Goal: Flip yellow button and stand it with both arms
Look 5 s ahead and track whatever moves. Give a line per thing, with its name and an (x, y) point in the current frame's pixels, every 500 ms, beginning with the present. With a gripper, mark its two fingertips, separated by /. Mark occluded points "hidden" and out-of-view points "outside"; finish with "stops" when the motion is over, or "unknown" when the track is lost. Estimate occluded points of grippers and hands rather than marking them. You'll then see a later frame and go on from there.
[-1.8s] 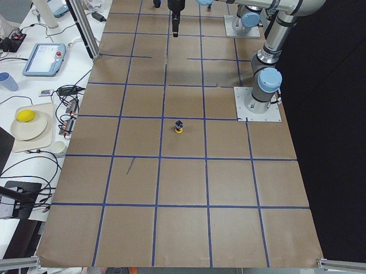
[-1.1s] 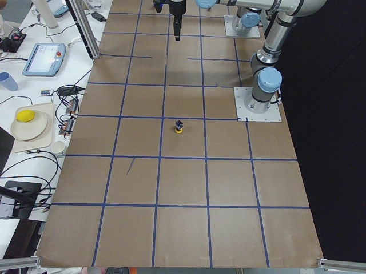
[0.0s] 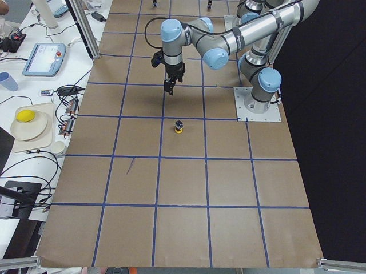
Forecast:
yellow push button with black body: (179, 127) (179, 127) (179, 127) (179, 127) (179, 127) (179, 122) (181, 102) (182, 83) (182, 73) hidden hidden
robot's left gripper: (172, 95)/(181, 83) (170, 114)/(182, 103) (172, 124)/(184, 114) (172, 128)/(185, 119) (174, 130)/(186, 122) (177, 128)/(182, 125) (178, 121)/(182, 118) (180, 93)/(183, 89) (182, 55)/(185, 49) (184, 18)/(185, 11) outside

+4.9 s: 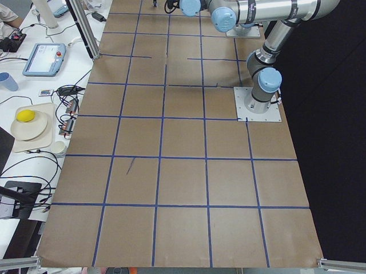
robot's left gripper: outside outside outside outside outside outside outside (183, 2)/outside (185, 22)/(185, 3) (176, 38)/(178, 23) (165, 39)/(169, 28)

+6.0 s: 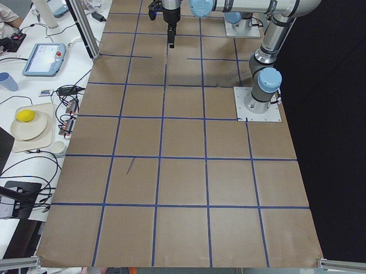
robot's right gripper: (175, 1)/outside (176, 3)/(175, 0) (177, 4)/(176, 1) (177, 4)/(176, 1) (178, 5)/(176, 1) (179, 5)/outside (179, 2)/outside outside outside outside outside

